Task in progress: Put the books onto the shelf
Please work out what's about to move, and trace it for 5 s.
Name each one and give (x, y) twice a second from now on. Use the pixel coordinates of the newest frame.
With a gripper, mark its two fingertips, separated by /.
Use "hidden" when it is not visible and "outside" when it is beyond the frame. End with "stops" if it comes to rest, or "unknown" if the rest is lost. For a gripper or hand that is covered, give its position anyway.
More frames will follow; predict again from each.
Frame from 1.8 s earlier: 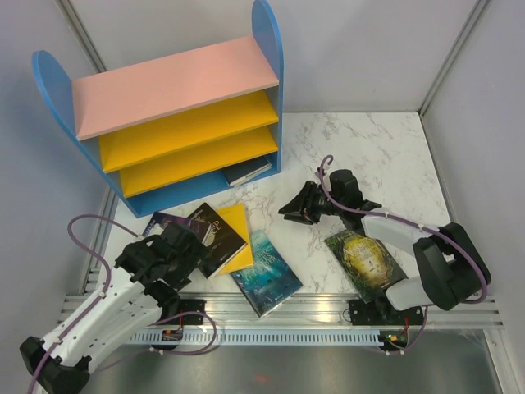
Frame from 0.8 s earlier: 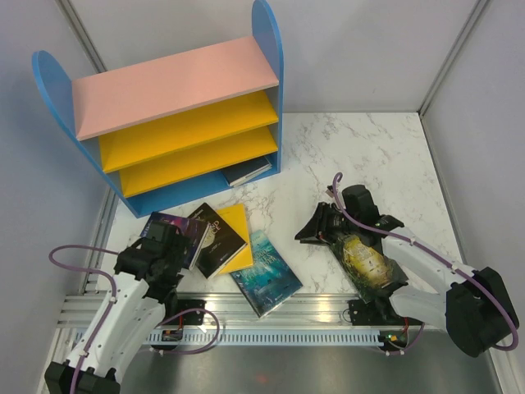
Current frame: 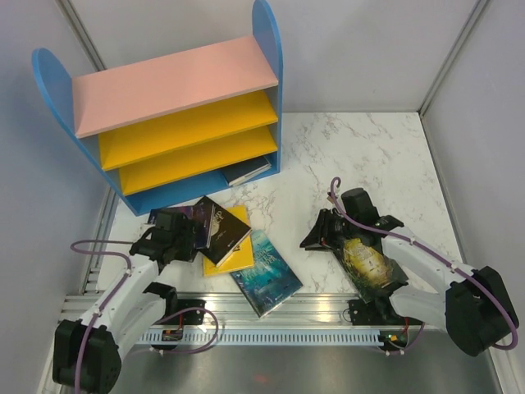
purple galaxy book: (180, 227) (187, 217) (199, 216) (216, 220) (224, 214) (224, 207) (222, 203) (222, 202) (247, 183) (246, 161) (244, 143)
black book with gold emblem: (213, 231) (222, 219) (228, 212) stops
robot's left gripper: (196, 249)/(198, 228) (199, 220)/(199, 218) (207, 234)/(207, 232) (215, 239)/(216, 237) (219, 230)/(219, 227) (219, 226)/(220, 224) (218, 223)/(218, 221) (218, 224)/(218, 222) (214, 241)/(214, 232) (213, 247)/(215, 237) (211, 249)/(213, 241)
robot's right gripper: (301, 245)/(305, 247) (303, 248)/(305, 249) (290, 226)/(299, 233) (274, 222)/(282, 236) (265, 228)/(273, 242) (250, 223)/(254, 236) (243, 214)/(244, 219) (240, 209)/(241, 212) (262, 190)/(263, 194) (261, 156)/(262, 160) (255, 147)/(257, 151)

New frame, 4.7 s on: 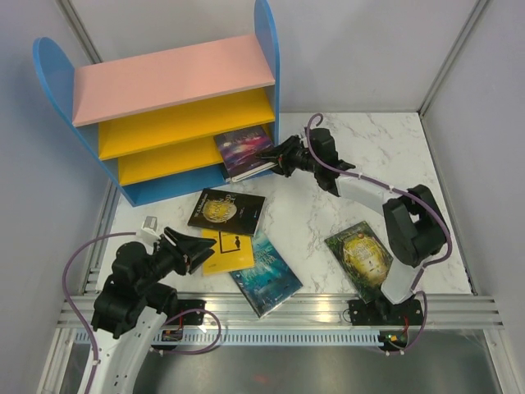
purple galaxy book: (245, 151) (244, 139) (245, 145) (244, 144) (239, 135) stops
robot's left gripper: (213, 248)/(214, 240) (208, 251)/(210, 243) (207, 246)/(211, 239) (208, 243)/(213, 237) (206, 238)/(211, 233) (204, 237)/(210, 232) (207, 239)/(212, 235) (210, 241)/(214, 237) (207, 246)/(211, 242) (204, 249)/(208, 245) (203, 250)/(208, 245)
robot's right gripper: (258, 156)/(260, 160) (254, 144)/(255, 150) (256, 151)/(260, 164) (252, 156)/(254, 160) (247, 145)/(248, 149) (246, 142)/(250, 156) (252, 154)/(259, 169) (265, 203)/(277, 213) (255, 215)/(266, 225) (247, 210)/(251, 215) (249, 204)/(250, 206)

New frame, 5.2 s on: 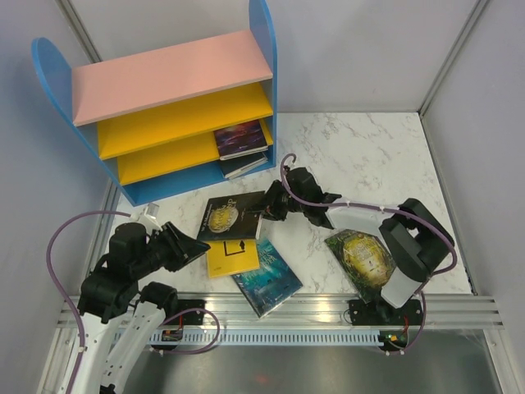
black book with gold emblem: (232, 217) (229, 181) (236, 151) (244, 133) stops
robot's left gripper: (204, 250)/(208, 245) (204, 248)/(209, 244) (201, 246)/(206, 243) (201, 247)/(206, 243) (198, 246)/(203, 243) (198, 246)/(203, 243) (197, 246)/(203, 243) (194, 247)/(201, 242) (200, 250)/(219, 238) (203, 255)/(222, 242) (209, 251)/(227, 239)
robot's right gripper: (250, 211)/(252, 212) (246, 184)/(248, 186) (263, 145)/(264, 148) (260, 134)/(261, 137) (253, 127)/(254, 131) (256, 130)/(260, 148) (253, 146)/(258, 159) (252, 154)/(262, 168) (257, 200)/(272, 212) (245, 224)/(261, 231) (237, 223)/(252, 228)

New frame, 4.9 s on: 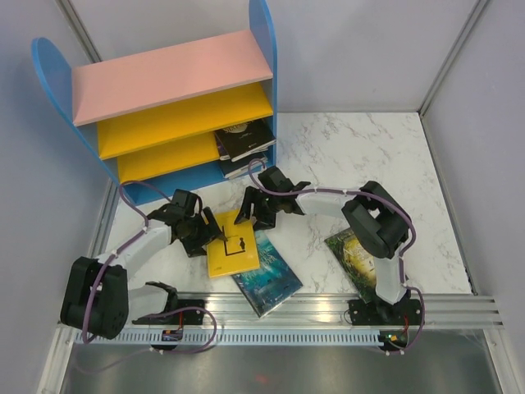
yellow book: (231, 243) (232, 238) (242, 226) (243, 218) (240, 211) (235, 207) (224, 197) (213, 195) (206, 190) (241, 164) (242, 162)
robot's left gripper: (207, 253)/(225, 240) (214, 247)/(230, 235) (213, 237)/(229, 225) (216, 223)/(228, 209) (230, 209)/(230, 208) (226, 206)/(227, 205) (214, 195)/(215, 193) (201, 195)/(201, 193) (193, 197)/(193, 194) (183, 230)/(190, 213) (179, 246)/(189, 230)
robot's right gripper: (237, 223)/(253, 228) (245, 221)/(245, 221) (256, 211)/(256, 211) (260, 197)/(260, 197) (257, 196)/(257, 196) (250, 196)/(251, 208) (249, 210)/(249, 222) (242, 198)/(243, 207) (225, 197)/(225, 199) (264, 168)/(264, 170) (261, 164)/(261, 167)

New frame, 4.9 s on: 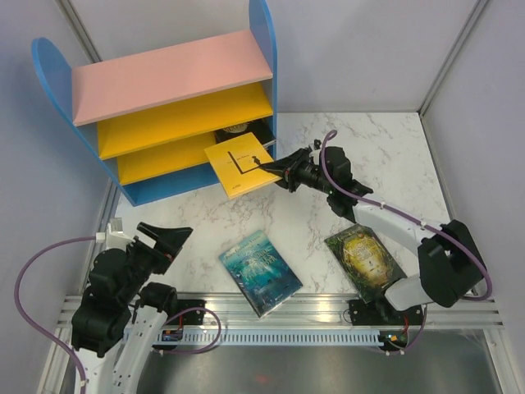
yellow book: (243, 165) (242, 147) (246, 140) (248, 136) (248, 135) (248, 135) (244, 127) stops
teal ocean book: (260, 273) (260, 273) (260, 273) (260, 273) (260, 273) (260, 273) (260, 273) (260, 273) (260, 273) (260, 273) (272, 269)
robot's left gripper: (180, 244)/(189, 228) (178, 252)/(188, 235) (175, 251)/(186, 235) (177, 252)/(189, 235) (179, 252)/(190, 235) (180, 252)/(191, 236) (180, 253)/(192, 236) (182, 253)/(193, 236) (200, 257)/(215, 239) (212, 277)/(230, 259) (248, 276)/(270, 264)
robot's right gripper: (261, 167)/(261, 169) (257, 137)/(258, 140) (261, 124)/(261, 138) (266, 143)/(267, 157) (267, 147)/(268, 160) (267, 147)/(267, 150) (261, 135)/(261, 137) (263, 130)/(263, 145) (269, 159)/(273, 175) (295, 233)/(309, 243) (300, 251)/(315, 258)

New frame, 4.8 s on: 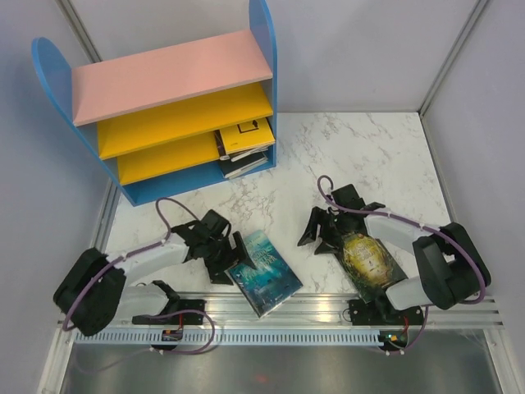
teal ocean book: (260, 273) (275, 268) (280, 266) (283, 261) (285, 255) (272, 225) (259, 209) (253, 197) (250, 186) (246, 174) (240, 137)
robot's left gripper: (232, 282)/(254, 268) (256, 272)/(276, 258) (254, 273)/(271, 258) (265, 264)/(274, 252) (280, 253)/(284, 249) (272, 221)/(275, 217) (253, 207)/(255, 202) (250, 204)/(251, 199) (252, 192)/(251, 187) (248, 192)/(255, 173) (215, 223)/(235, 211)
robot's right gripper: (299, 245)/(314, 252) (297, 256)/(310, 264) (296, 258)/(307, 267) (295, 259)/(304, 266) (298, 255)/(305, 261) (291, 214)/(305, 227) (291, 208)/(300, 225) (288, 202)/(292, 221) (280, 198)/(279, 203) (273, 180)/(274, 185) (259, 149)/(260, 154)

